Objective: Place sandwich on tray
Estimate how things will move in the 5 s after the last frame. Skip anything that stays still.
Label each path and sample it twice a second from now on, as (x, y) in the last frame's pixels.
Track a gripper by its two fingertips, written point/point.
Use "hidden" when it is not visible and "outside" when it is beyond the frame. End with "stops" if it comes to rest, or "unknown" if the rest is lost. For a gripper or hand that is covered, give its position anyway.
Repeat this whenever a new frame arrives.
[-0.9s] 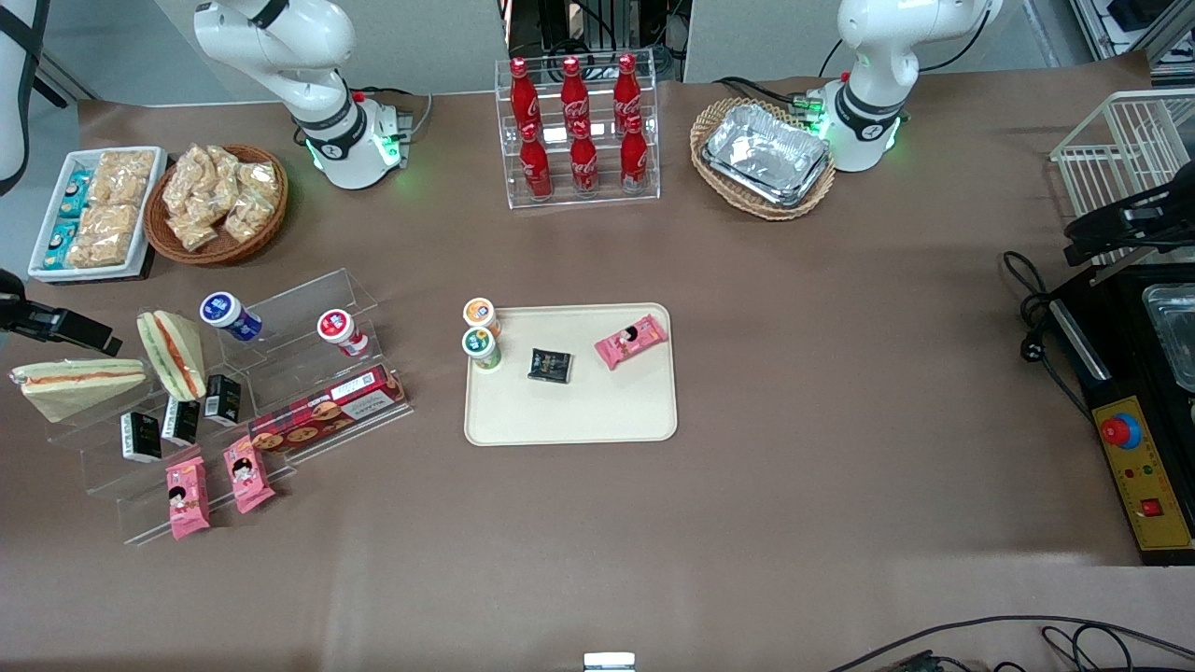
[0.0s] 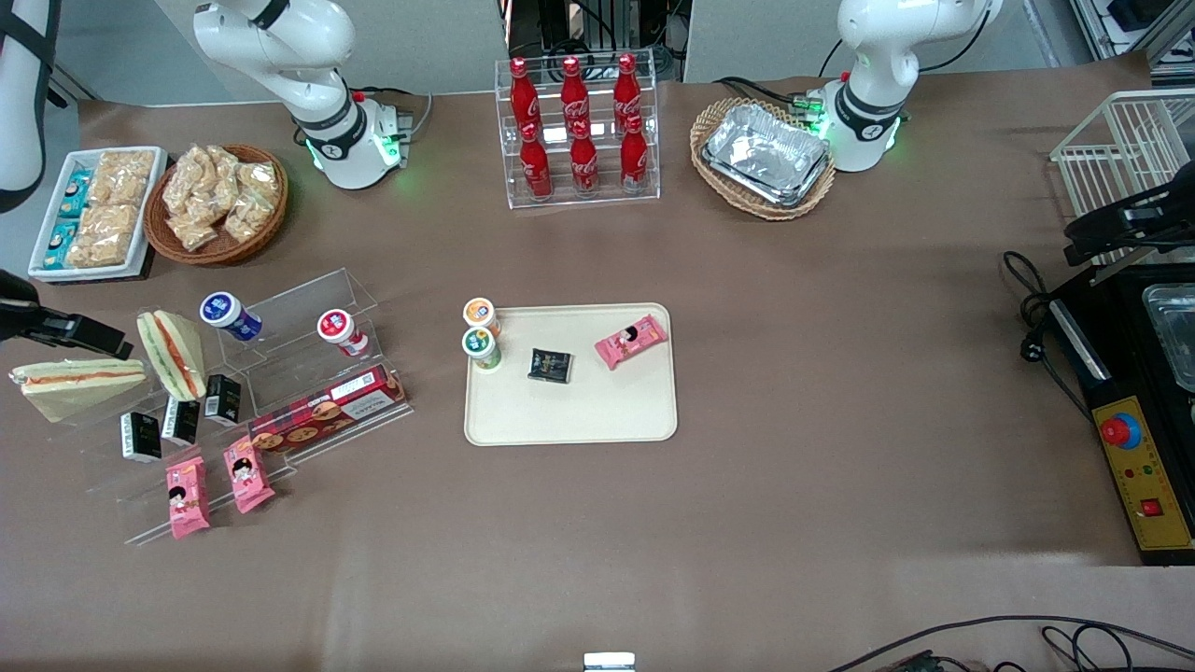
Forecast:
wrapped triangular sandwich: (77, 386) (77, 386) (77, 386) (77, 386) (77, 386) (77, 386) (75, 388) (48, 388) (48, 369) (139, 362) (321, 376)
black two-finger gripper: (131, 351)/(121, 338) (62, 347)/(52, 353) outside (19, 385)/(14, 388) (36, 392)/(28, 378) (53, 399)/(42, 368) (61, 400)/(45, 366) (30, 395)/(15, 372) (23, 377)/(6, 357) (112, 371)/(94, 336) (294, 386)/(286, 347)

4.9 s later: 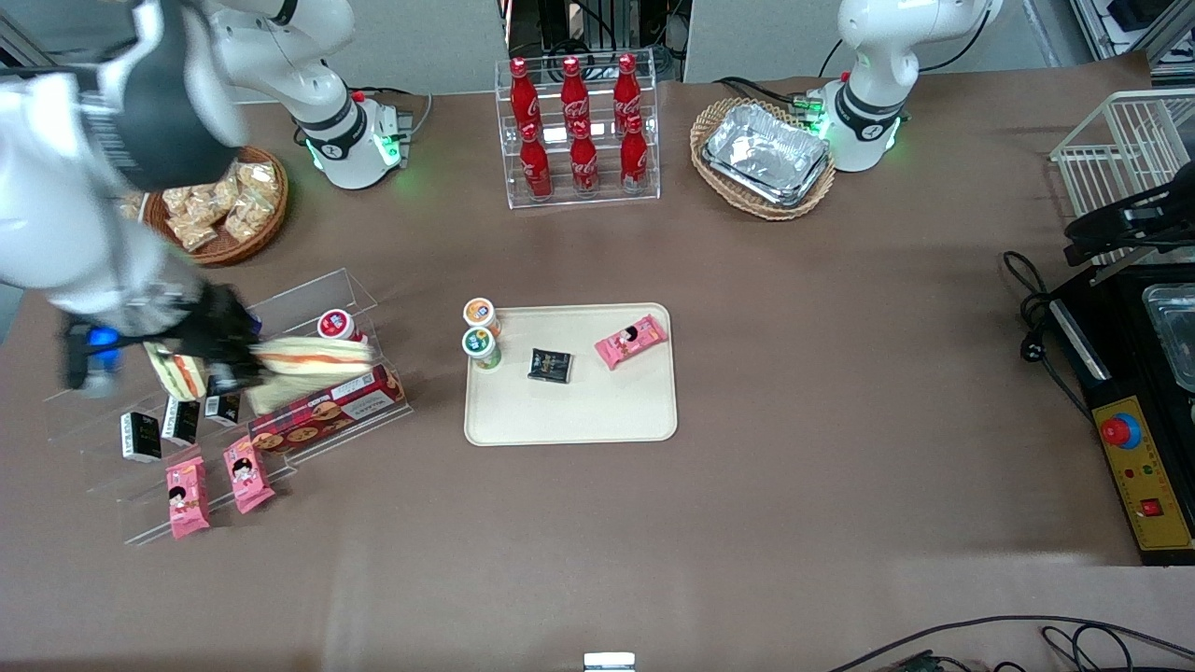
wrapped triangular sandwich: (293, 368) (417, 403) (520, 424) (562, 418) (557, 414) stops
black two-finger gripper: (267, 377)/(258, 338) (390, 417)/(387, 378) (494, 440)/(497, 403) (542, 435)/(546, 402) (537, 431)/(541, 398) (530, 428)/(533, 393) (513, 432)/(517, 384) (496, 435)/(500, 375) (424, 428)/(406, 370) (322, 412)/(279, 369) (244, 395)/(203, 371)

